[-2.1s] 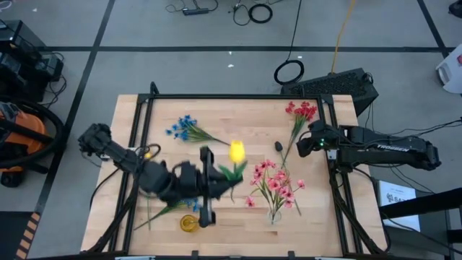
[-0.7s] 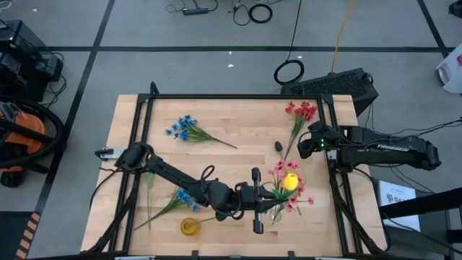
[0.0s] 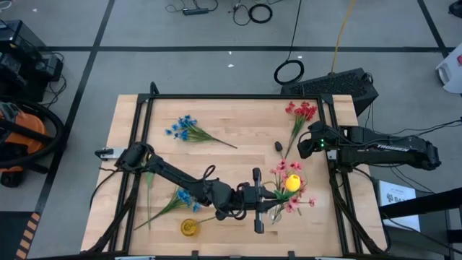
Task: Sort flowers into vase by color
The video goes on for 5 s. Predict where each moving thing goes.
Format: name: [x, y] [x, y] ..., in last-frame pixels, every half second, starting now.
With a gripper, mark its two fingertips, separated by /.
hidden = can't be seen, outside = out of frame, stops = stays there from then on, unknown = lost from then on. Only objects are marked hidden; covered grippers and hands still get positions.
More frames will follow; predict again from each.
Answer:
yellow tulip: [287, 192] [286, 190] [286, 188] [283, 190] [283, 191] [284, 191] [285, 192] [286, 192] [279, 203] [276, 204] [270, 204]
robot's left gripper: [288, 198]/[288, 198] [290, 198]/[290, 198] [290, 196]/[290, 196] [288, 194]/[288, 194] [287, 200]/[287, 200] [288, 199]/[288, 199] [289, 199]/[289, 199] [289, 199]/[289, 202] [288, 201]/[289, 207] [283, 204]/[283, 210] [273, 202]/[273, 209]

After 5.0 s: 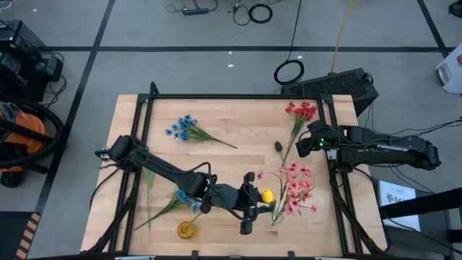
red flower bunch: [298, 124] [298, 124] [298, 124] [298, 124] [298, 124] [298, 124] [298, 124] [298, 124] [297, 123] [288, 110] [300, 94]
robot's left gripper: [273, 202]/[273, 209] [268, 205]/[268, 211] [267, 204]/[267, 210] [251, 187]/[251, 193] [205, 139]/[209, 143] [193, 137]/[196, 140] [188, 131]/[191, 133] [191, 131]/[193, 134] [191, 133]/[193, 136] [191, 134]/[193, 137] [192, 140]/[193, 143]
robot's right gripper: [295, 144]/[302, 141] [295, 144]/[302, 141] [295, 144]/[302, 141] [295, 144]/[302, 141] [295, 144]/[302, 141] [285, 130]/[292, 128] [292, 119]/[301, 119] [297, 124]/[306, 126] [290, 131]/[298, 133] [289, 129]/[289, 129] [287, 98]/[287, 98]

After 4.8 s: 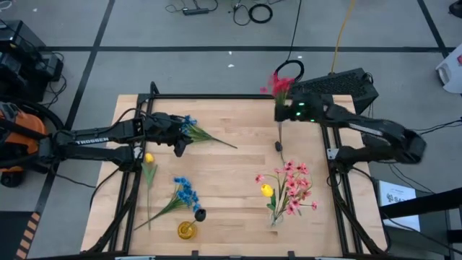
yellow tulip: [270, 200] [270, 200] [270, 200] [270, 200] [269, 201] [266, 206] [266, 206] [269, 213] [269, 216] [269, 212] [270, 207]
pink flower bunch: [289, 189] [289, 189] [289, 189] [289, 189] [288, 189] [280, 193] [278, 194] [279, 199] [280, 201] [282, 198] [286, 194]
red flower bunch: [279, 98] [331, 88] [304, 107] [306, 129] [282, 143] [268, 149] [268, 154] [265, 168] [264, 175] [273, 175] [286, 174]
robot's right gripper: [277, 110]/[277, 110] [315, 103]/[315, 103] [299, 126]/[299, 126] [313, 142]/[313, 142] [283, 164]/[283, 164] [265, 167]/[265, 167] [268, 167]/[268, 167] [265, 187]/[265, 187] [266, 196]/[266, 194] [273, 193]/[272, 188] [294, 205]/[292, 200]

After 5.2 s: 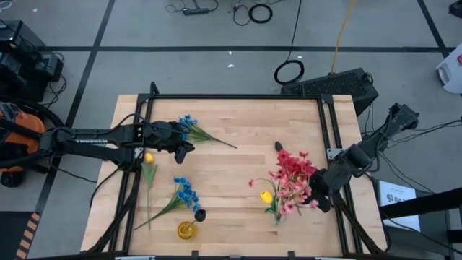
blue flower bunch: [175, 201] [175, 201] [175, 201] [175, 201] [175, 201] [175, 201] [187, 184] [198, 166] [191, 163] [179, 164] [174, 177]
robot's left gripper: [193, 145]/[194, 148] [192, 144]/[194, 147] [192, 145]/[194, 147] [176, 162]/[178, 166] [166, 189]/[167, 193] [167, 203]/[168, 207] [168, 203]/[169, 206] [188, 175]/[188, 175] [195, 143]/[195, 143] [180, 166]/[180, 166] [175, 190]/[175, 190]
robot's right gripper: [300, 204]/[300, 200] [302, 175]/[304, 174] [307, 168]/[309, 167] [307, 168]/[309, 167] [305, 167]/[307, 167] [303, 169]/[305, 169] stops

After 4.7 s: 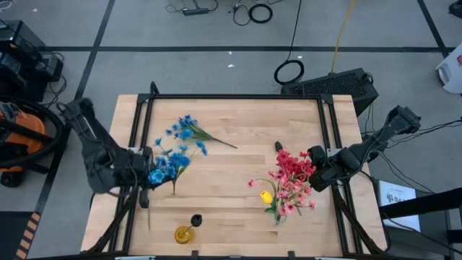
blue flower bunch: [175, 164] [174, 185] [171, 201] [171, 210] [172, 215] [174, 218] [181, 214] [188, 210] [190, 207] [187, 206] [185, 205]
black tulip: [193, 224] [193, 224] [193, 224] [193, 225] [195, 227] [196, 227] [198, 222] [200, 217] stops
amber glass vase: [184, 235] [184, 235] [184, 235] [184, 235] [185, 237] [187, 237] [189, 228] [191, 218] stops
robot's left gripper: [176, 176]/[176, 176] [175, 199]/[175, 199] [174, 217]/[174, 217] [175, 224]/[175, 224] [178, 228]/[178, 228] [177, 232]/[177, 233] [183, 235]/[183, 236] [190, 219]/[190, 219] [190, 213]/[190, 213] [190, 212]/[190, 217] [180, 209]/[180, 218]

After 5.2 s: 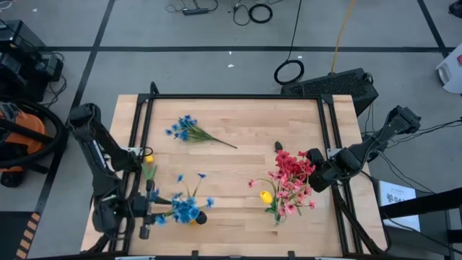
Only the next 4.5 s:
blue flower bunch: [185, 205] [196, 198] [195, 199] [195, 199] [194, 200] stops
yellow tulip: [149, 181] [149, 181] [149, 181] [149, 181] [149, 181] [152, 180] [162, 168] [202, 127] [248, 86] [265, 107]
robot's left gripper: [175, 205]/[175, 213] [169, 185]/[170, 190] [150, 179]/[156, 181] [141, 184]/[148, 184] [145, 185]/[152, 186] [150, 186]/[151, 186] [162, 171]/[163, 171] [192, 124]/[192, 124] [241, 95]/[242, 96] [258, 117]/[258, 117]
robot's right gripper: [298, 176]/[300, 175] [297, 173]/[299, 173] [297, 172]/[299, 171] [297, 172]/[299, 171] [297, 172]/[299, 171] [297, 172]/[299, 171] [296, 170]/[298, 169] stops

